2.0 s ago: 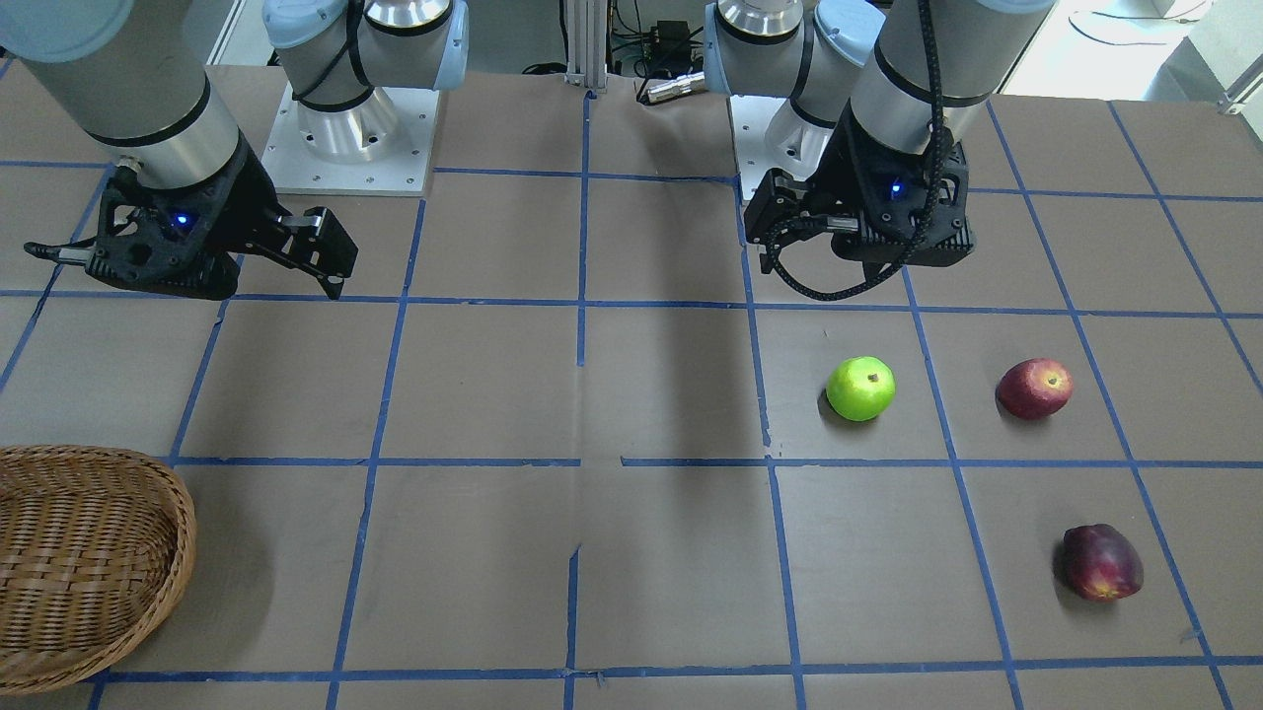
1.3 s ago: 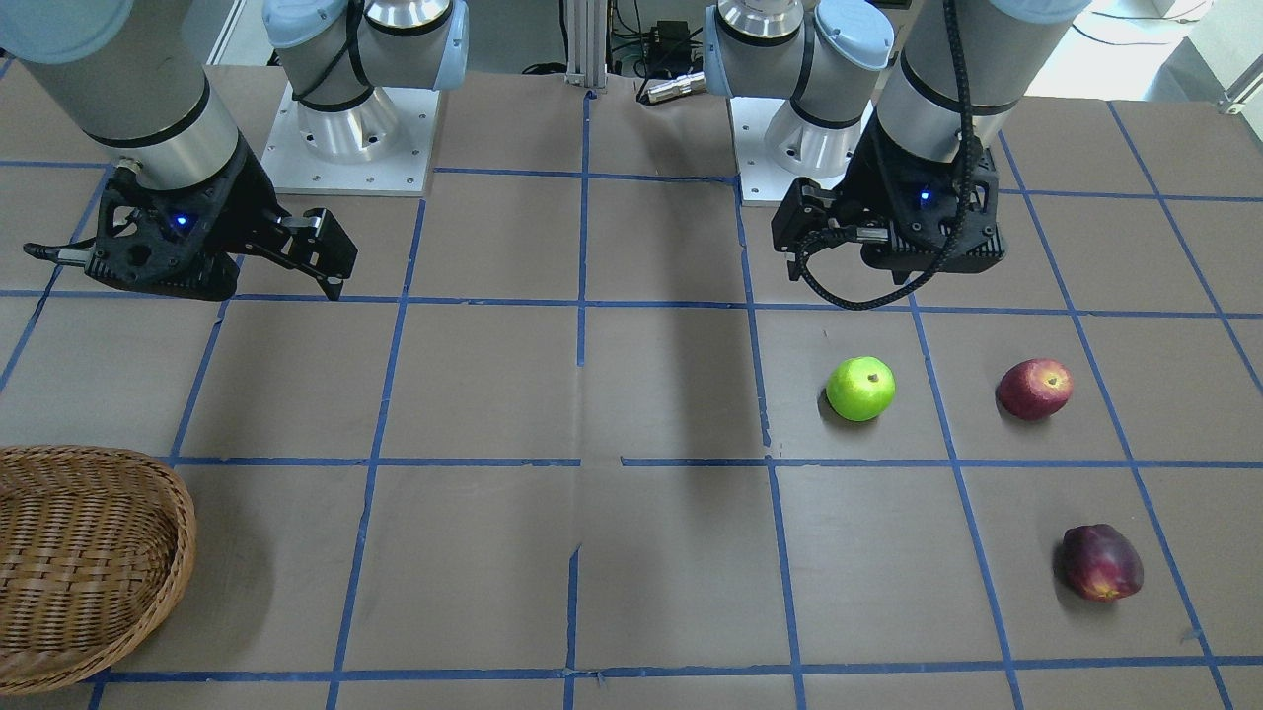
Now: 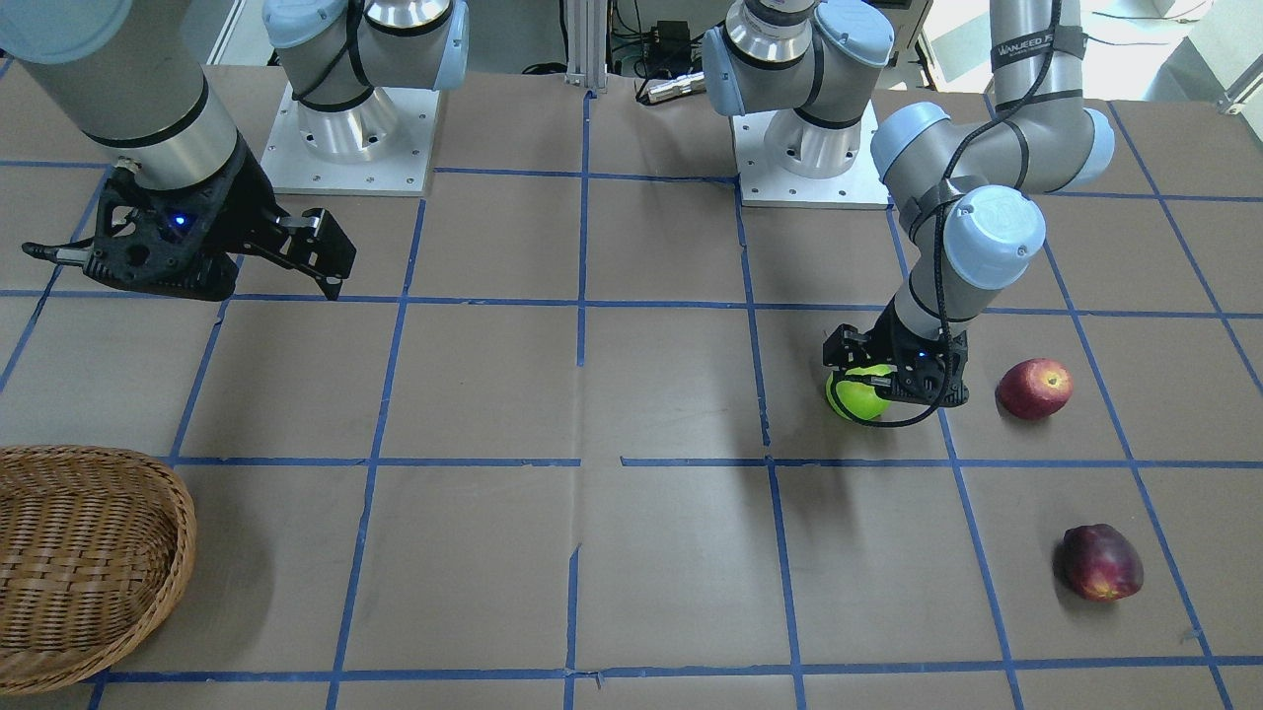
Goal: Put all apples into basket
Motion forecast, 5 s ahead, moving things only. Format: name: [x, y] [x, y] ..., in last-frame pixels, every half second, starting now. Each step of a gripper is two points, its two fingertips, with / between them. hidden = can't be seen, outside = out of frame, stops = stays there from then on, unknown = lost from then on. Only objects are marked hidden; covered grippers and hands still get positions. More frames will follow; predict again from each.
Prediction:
green apple: [860, 389] [854, 398] [847, 407] [783, 419] [694, 432] [606, 445] [589, 447] stops
robot's left gripper: [905, 383]/[838, 375] [893, 389]/[830, 381] [886, 396]/[828, 395] [786, 411]/[725, 419] [636, 428]/[578, 446] [627, 424]/[561, 444] [752, 411]/[678, 422] [960, 384]/[880, 380] [1073, 383]/[998, 368] [1085, 393]/[1017, 373] [1064, 398]/[1000, 379]
robot's right gripper: [335, 293]/[239, 281] [335, 292]/[240, 281] [331, 294]/[236, 282] [292, 306]/[199, 291] [275, 336]/[183, 318] [286, 358]/[197, 340] [326, 364]/[240, 346] [489, 379]/[409, 362] [602, 403]/[528, 395] [620, 421]/[549, 415] [631, 429]/[563, 425]

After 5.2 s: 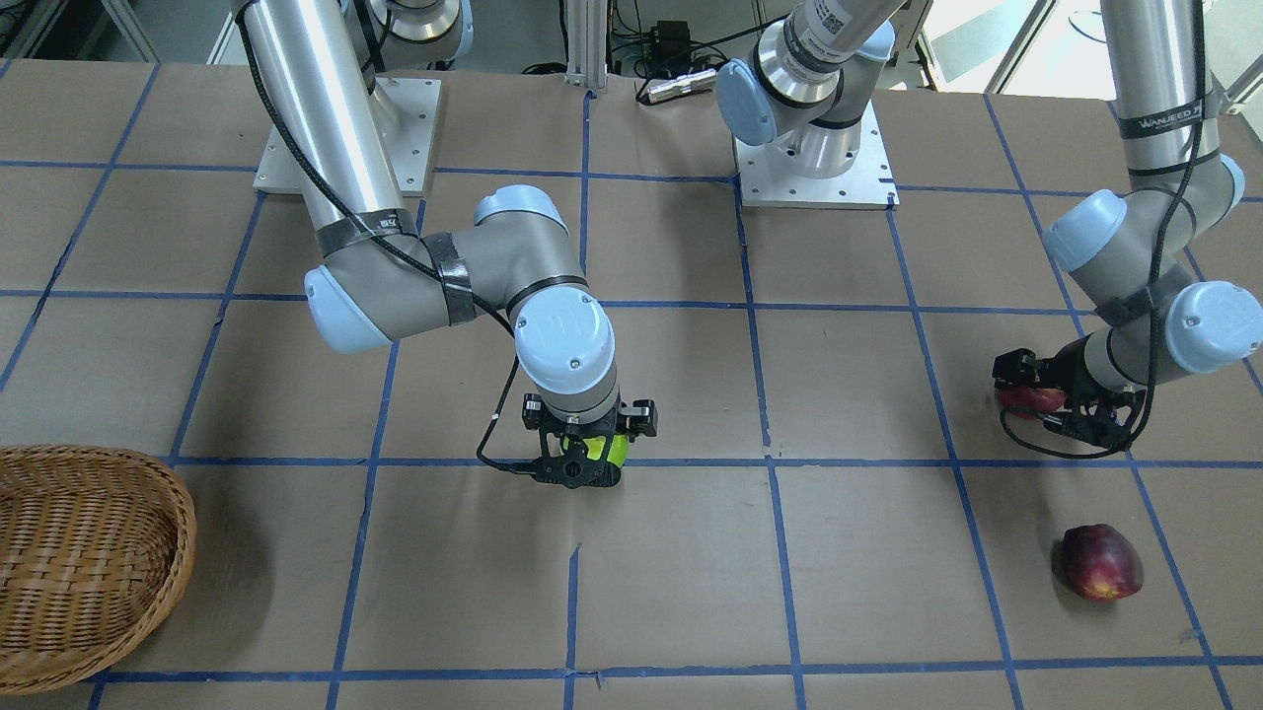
green apple: [594, 448] [445, 445] [297, 443] hidden hidden hidden hidden hidden hidden hidden hidden
red apple: [1034, 389] [996, 396] [959, 404] [823, 419] [678, 436] [641, 442] [604, 449] stops
robot's left gripper: [1062, 401]/[999, 382] [1057, 398]/[1004, 387] [1016, 408]/[958, 406] [859, 416]/[803, 426] [678, 430]/[626, 446] [632, 431]/[576, 453] [701, 446]/[635, 470] [927, 452]/[854, 468] [1104, 491]/[1021, 489] [1154, 546]/[1071, 529] [1148, 575]/[1069, 556]
robot's right gripper: [627, 434]/[559, 429] [600, 446]/[538, 440] [413, 434]/[344, 410] [113, 457]/[33, 433] outside outside outside outside [218, 453]/[119, 444] [497, 418]/[418, 403] [598, 411]/[526, 394]

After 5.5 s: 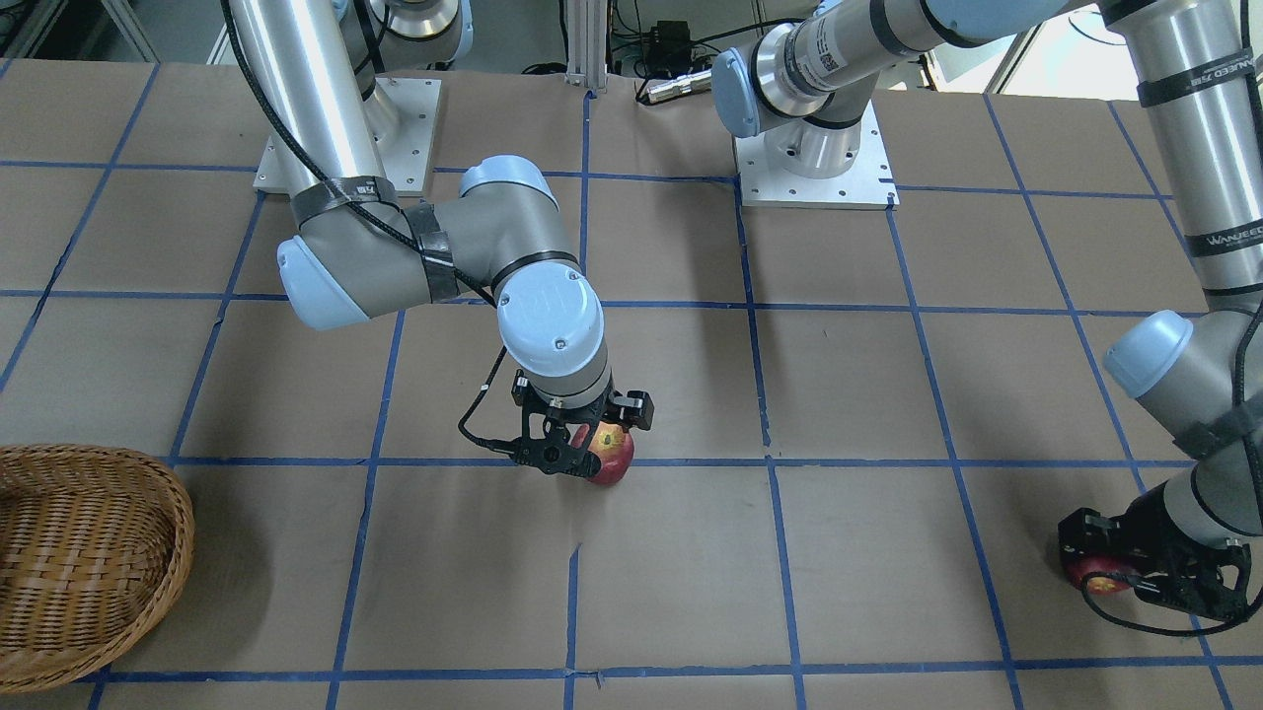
red apple: [602, 450] [596, 452] [590, 454] [506, 466] [305, 493] [105, 520] [11, 537] [17, 545] [22, 553] [21, 559] [20, 564]
dark purple-red apple: [1101, 562] [1003, 513] [905, 463] [807, 434] [709, 435] [610, 436] [562, 435] stops
robot's left gripper: [1130, 569]/[1066, 554] [1055, 503]/[997, 493] [942, 453]/[884, 450] [805, 421]/[746, 425] [643, 416]/[588, 427] [601, 425]/[540, 438] [619, 387]/[547, 400] [719, 292]/[632, 289] [829, 251]/[737, 243] [876, 253]/[785, 249] [883, 256]/[791, 253]
robot's right gripper: [623, 423]/[553, 409] [635, 436]/[567, 422] [631, 444]/[566, 426] [569, 445]/[513, 425] [301, 431]/[234, 410] [76, 472]/outside [32, 539]/outside [50, 543]/outside [59, 534]/outside [91, 498]/outside [393, 470]/[309, 449]

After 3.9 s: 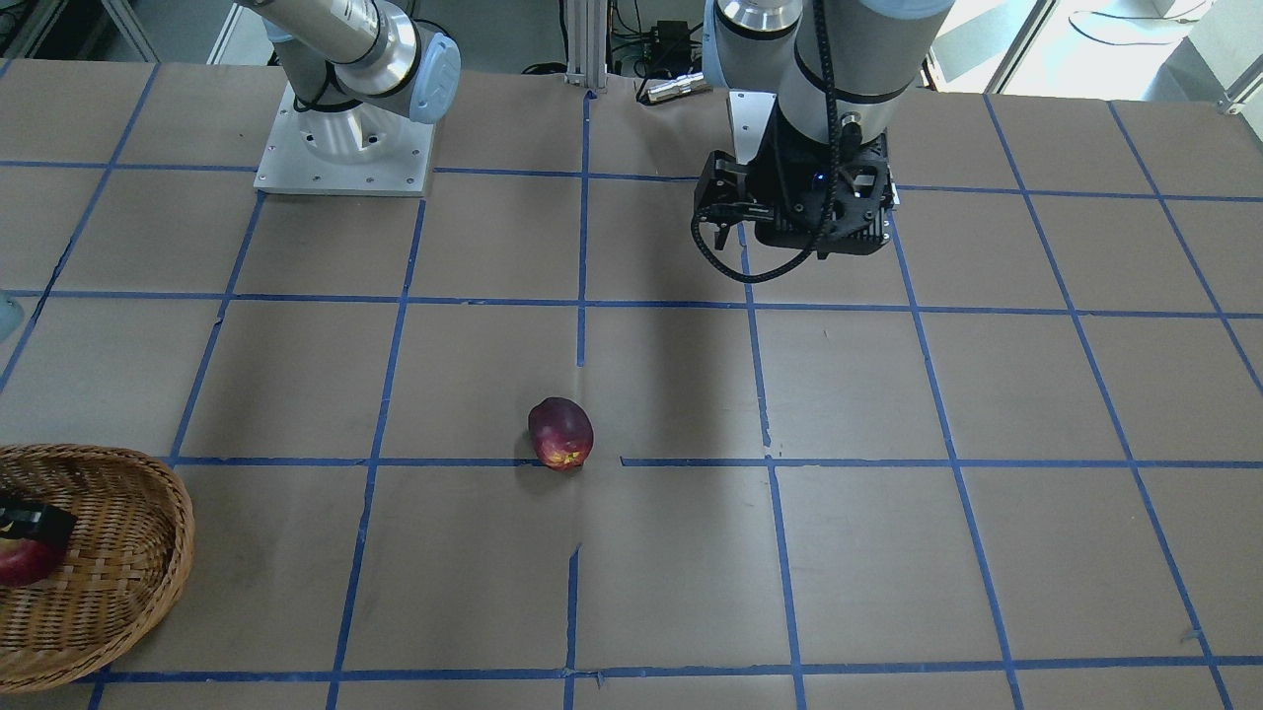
dark purple-red apple: [560, 434] [560, 434] [560, 434] [560, 434] [560, 434] [560, 434] [560, 434] [560, 434] [560, 434] [452, 442] [333, 452]
robot's left gripper: [813, 254]/[721, 246] [874, 252]/[783, 248] [881, 255]/[790, 253] stops
robot's right gripper: [59, 536]/outside [61, 507]/outside [333, 475]/[247, 454] [533, 474]/[450, 463] [570, 449]/[493, 451] [584, 433]/[510, 444] [590, 426]/[519, 439] [598, 421]/[530, 434] [595, 433]/[530, 444] [577, 453]/[518, 457] [425, 467]/[358, 457]

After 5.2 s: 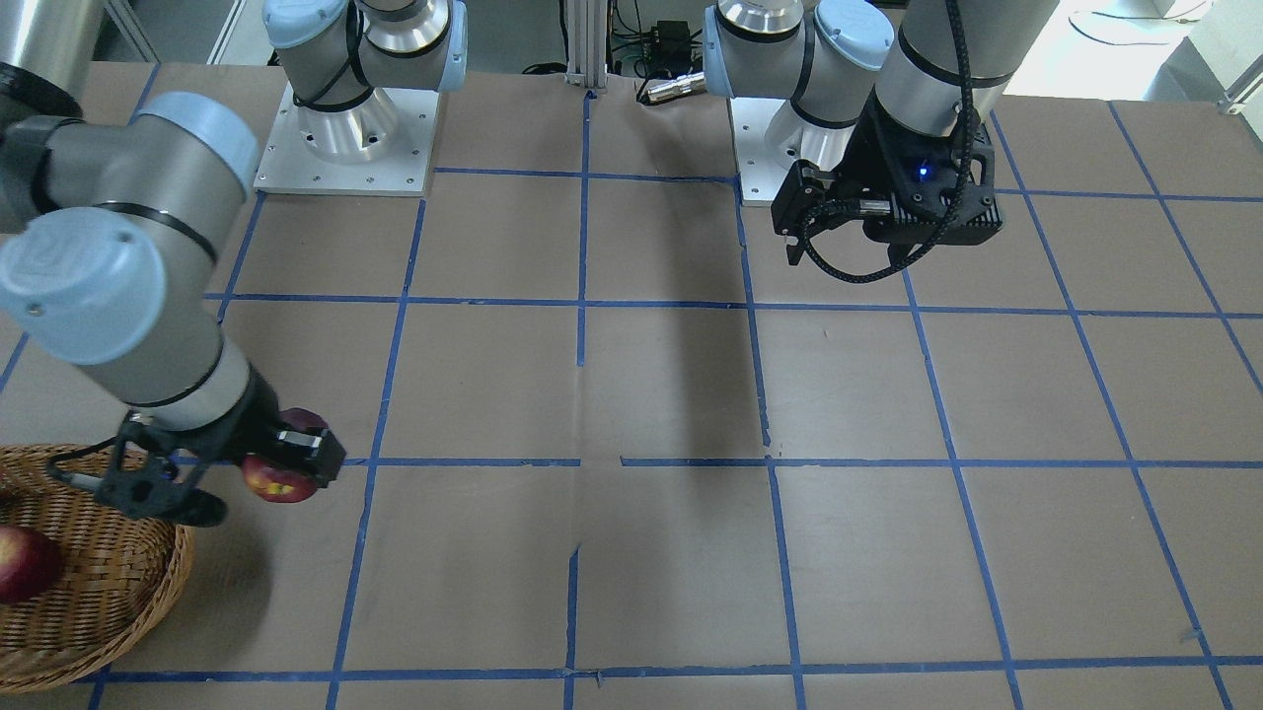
dark purple-red apple: [286, 456] [163, 492] [74, 523] [80, 537] [85, 552] stops
robot's right gripper: [324, 476]/[254, 461] [147, 492]/[73, 484] [119, 542]/[47, 538] [121, 558]/[33, 555] [117, 507]/[21, 504] [255, 393]/[156, 388] [292, 282]/[190, 276] [296, 278]/[194, 273] [321, 252]/[219, 249] [335, 241]/[232, 240] [333, 236]/[232, 231]

